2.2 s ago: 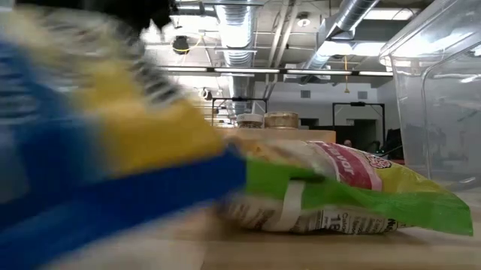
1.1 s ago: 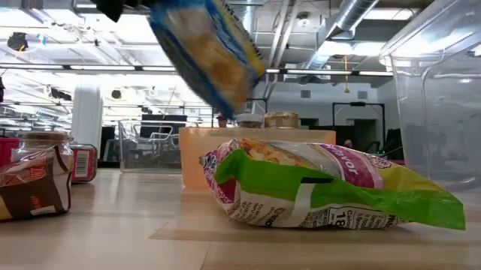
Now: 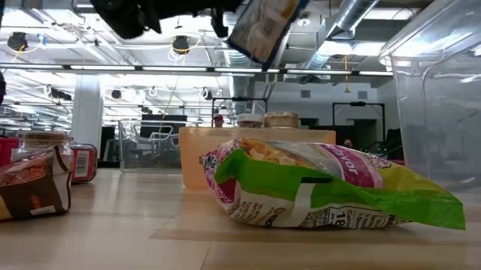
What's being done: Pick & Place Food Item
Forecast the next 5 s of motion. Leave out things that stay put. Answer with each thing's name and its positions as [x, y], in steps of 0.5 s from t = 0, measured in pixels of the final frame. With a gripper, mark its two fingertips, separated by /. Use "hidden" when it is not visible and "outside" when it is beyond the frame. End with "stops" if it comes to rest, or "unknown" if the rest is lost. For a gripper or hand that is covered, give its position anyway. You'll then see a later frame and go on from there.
blue soy sauce ramen packet: [268, 21] [307, 27] [301, 16] [299, 15] [327, 15] [355, 15] [413, 15] [457, 46] hidden hidden hidden

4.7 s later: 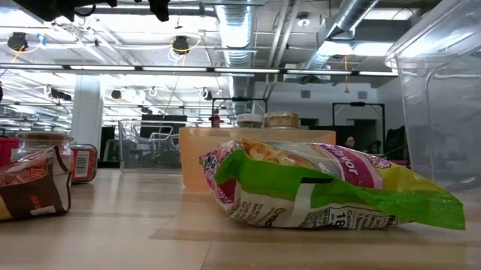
robot's right gripper: outside outside [457, 57]/[457, 57] [455, 41]/[455, 41] [459, 29]/[459, 29] [411, 34]/[411, 34] outside [352, 72]/[358, 72] [310, 103]/[322, 111] [303, 145]/[317, 151] [306, 171]/[321, 174]

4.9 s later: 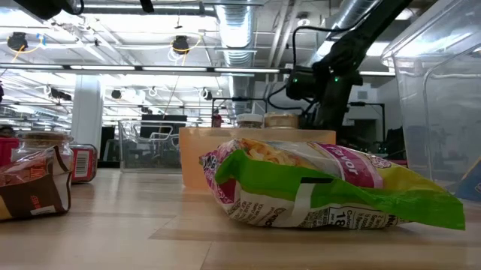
dark spoon: hidden hidden hidden [318, 102] [327, 48] [303, 24] [278, 35] [264, 36] [256, 39] [245, 46] [223, 59]
white-lidded spice jar: [250, 146] [250, 146] [244, 146] [238, 146] stops
robot's left gripper: outside outside outside outside outside outside outside [240, 5]/outside [241, 2]/[242, 1] [241, 3]/[241, 3] [222, 28]/[222, 28]
robot's right gripper: [305, 167]/[320, 171] [315, 177]/[321, 178] [310, 169]/[311, 170] [309, 95]/[309, 95] [313, 39]/[314, 39] [291, 16]/[291, 16] [268, 29]/[268, 29] [253, 34]/[253, 34] [252, 33]/[253, 33] [251, 36]/[256, 34] [265, 36]/[270, 33]

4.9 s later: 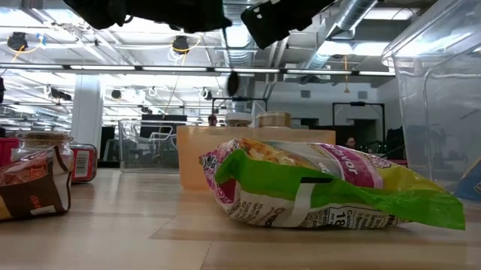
dark spoon: [228, 54] [202, 80] [185, 99] [177, 113] [172, 125] [167, 138] [165, 147] [164, 154] [164, 160] stops
robot's left gripper: [229, 23]/[229, 23] [204, 63]/[204, 63] [192, 85]/[192, 85] [182, 102]/[182, 102] [179, 115]/[179, 115] [182, 128]/[182, 129] [180, 127]/[183, 131] [181, 125]/[185, 132] [185, 101]/[189, 104] [177, 71]/[178, 71] [175, 57]/[174, 56]
robot's right gripper: [261, 36]/[267, 32] [270, 38]/[276, 34] stops

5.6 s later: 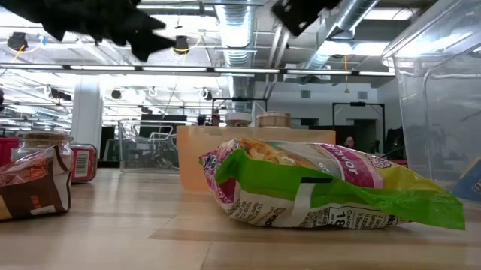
red-orange snack packet: hidden hidden hidden hidden hidden hidden hidden hidden hidden [179, 11] [274, 3]
robot's left gripper: [176, 42]/[166, 26] [143, 3]/outside outside outside outside outside outside outside outside outside outside
robot's right gripper: [290, 21]/[295, 16] outside outside outside outside outside outside outside outside outside outside

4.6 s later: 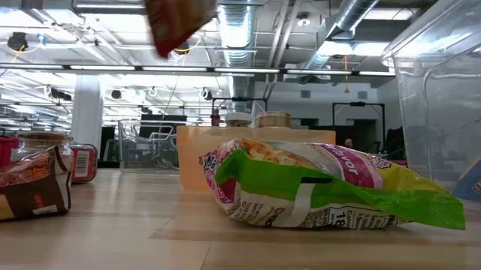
red-orange snack packet: [179, 11] [281, 3] [290, 7] [278, 14] [293, 15] [302, 17] [311, 18] [316, 16] [329, 9] hidden hidden

